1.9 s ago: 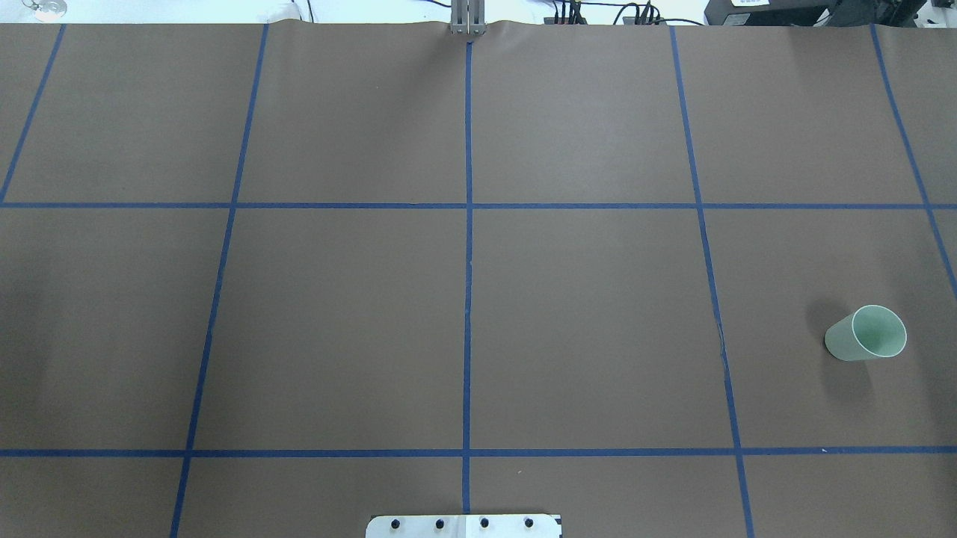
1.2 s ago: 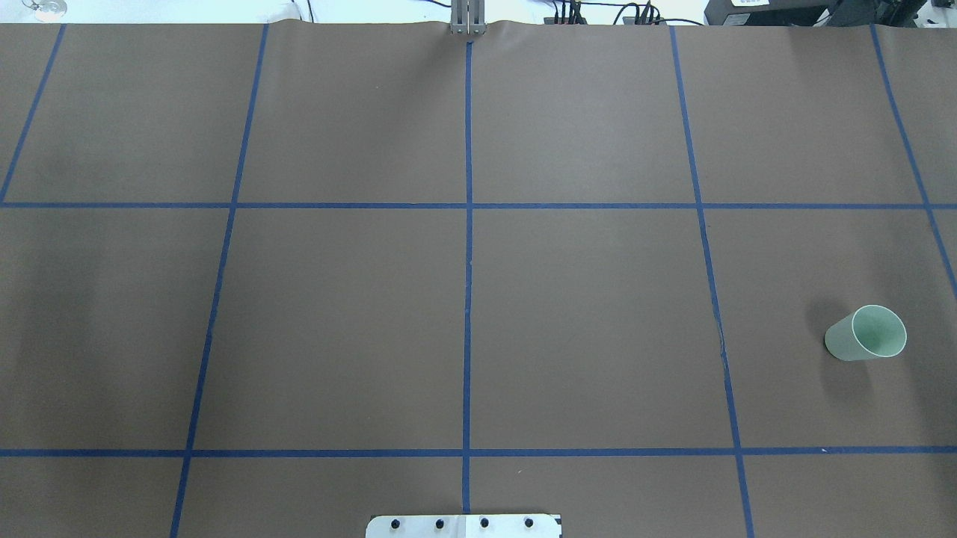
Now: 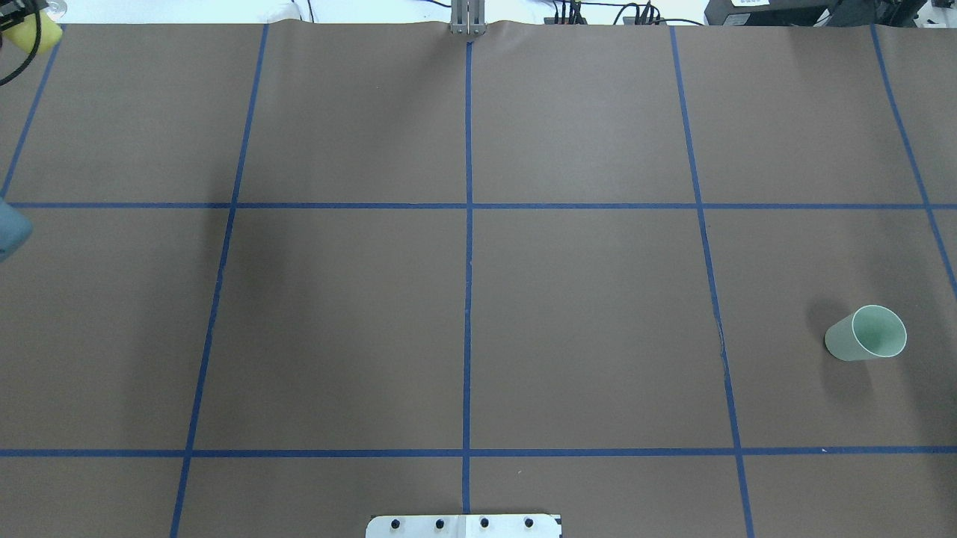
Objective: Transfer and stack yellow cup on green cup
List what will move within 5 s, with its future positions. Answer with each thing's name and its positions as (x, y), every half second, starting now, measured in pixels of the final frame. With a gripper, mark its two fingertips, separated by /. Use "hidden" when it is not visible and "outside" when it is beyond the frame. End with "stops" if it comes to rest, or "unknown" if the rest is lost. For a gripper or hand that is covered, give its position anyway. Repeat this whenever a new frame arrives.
yellow cup: (28, 22) (144, 31) (244, 80) (344, 135) (443, 190) (462, 204) (464, 212) stops
robot's left gripper: (5, 20)/(46, 4) (137, 23)/(181, 28) (308, 82)/(346, 102) (427, 153)/(456, 185) (451, 184)/(476, 222) (460, 194)/(485, 233) (462, 198)/(485, 239) stops
robot's right gripper: outside outside outside (956, 130)/outside (744, 120)/(786, 115) (560, 143)/(619, 151) (483, 160)/(551, 169) (467, 184)/(534, 192) (469, 202)/(532, 206) (470, 218)/(517, 220) (479, 231)/(516, 230)

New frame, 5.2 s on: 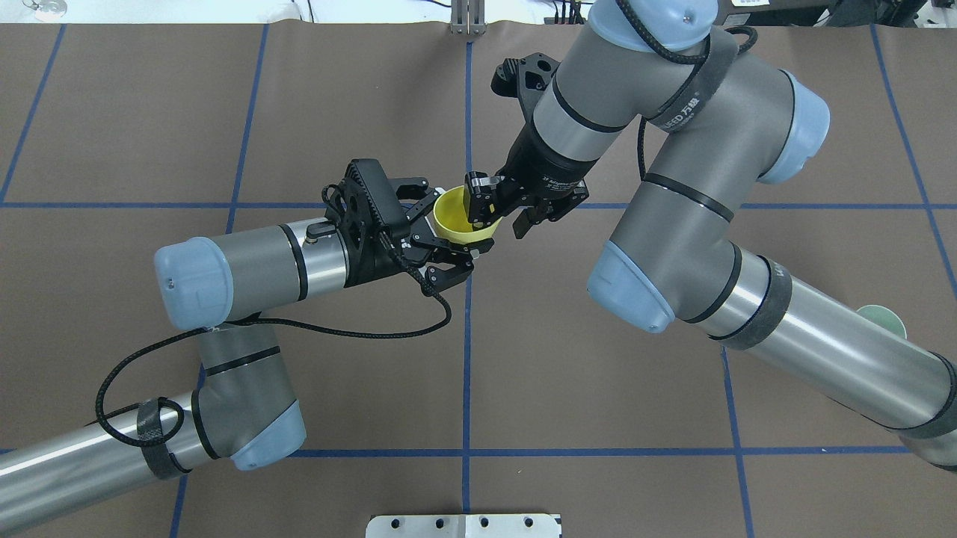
yellow cup: (465, 217) (465, 217) (465, 217) (462, 222) (461, 224) (464, 225) (474, 217) (508, 177) (599, 119) (668, 106) (728, 109)
robot's left gripper: (467, 200)/(491, 243) (466, 201)/(490, 243) (466, 202)/(489, 245) (464, 207)/(487, 250) (464, 209)/(487, 252) (465, 211)/(489, 254) (457, 205)/(488, 264) (456, 206)/(487, 264) (447, 199)/(478, 255) (397, 172)/(432, 220) (282, 145)/(321, 184)
robot's right gripper: (477, 233)/(515, 232) (477, 233)/(507, 232) (478, 231)/(507, 230) (475, 224)/(499, 224) (471, 226)/(492, 226) (482, 222)/(487, 222) (492, 212)/(496, 212) (528, 176)/(530, 176) (619, 117)/(622, 117) (706, 93)/(709, 93) (757, 95)/(760, 95)

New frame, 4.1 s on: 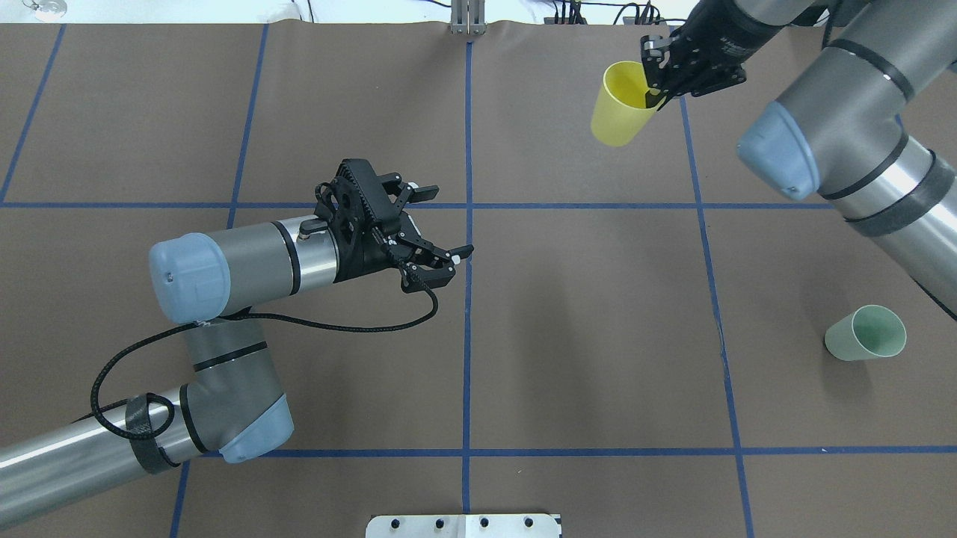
yellow cup: (625, 103) (684, 106) (743, 110) (804, 125) (872, 180) (925, 244) (916, 305) (916, 321) (909, 315) (905, 312) (899, 315)
robot's left gripper: (438, 194)/(470, 249) (374, 163)/(410, 209) (245, 140)/(286, 177) (76, 130)/(128, 160) outside outside outside outside stops
robot's right gripper: (647, 105)/(649, 106) (724, 92)/(727, 93) (768, 98)/(770, 98) (827, 118)/(830, 118) (898, 150)/(901, 150) (954, 238)/(956, 238) (938, 301)/(941, 301) (938, 319)/(940, 318) (928, 310)/(930, 310) (924, 307)/(926, 307) (917, 311)/(919, 310)

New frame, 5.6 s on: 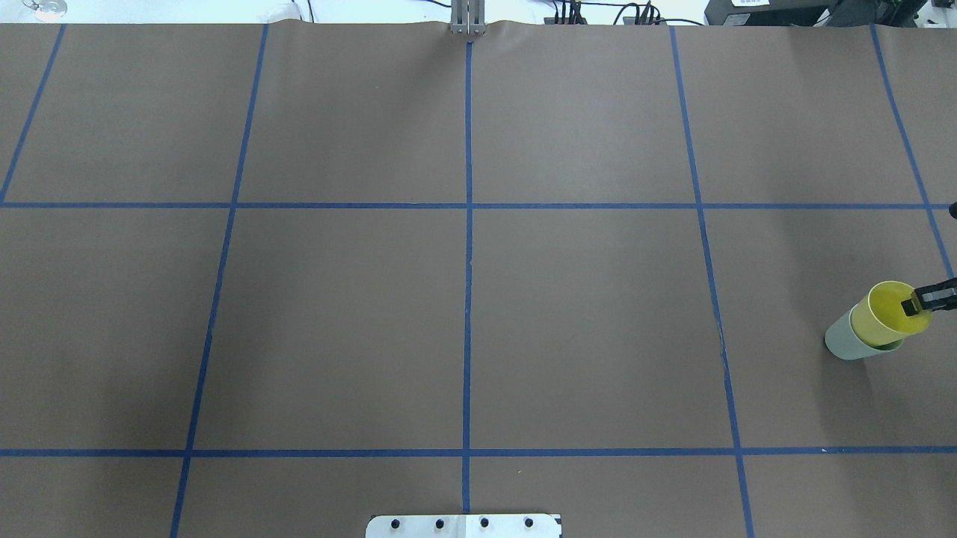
yellow cup: (891, 314) (885, 319) (876, 329) stops
robot's right gripper: (906, 309)/(908, 308) (899, 311)/(902, 311) (883, 311)/(910, 305) (901, 264)/outside outside outside outside outside stops

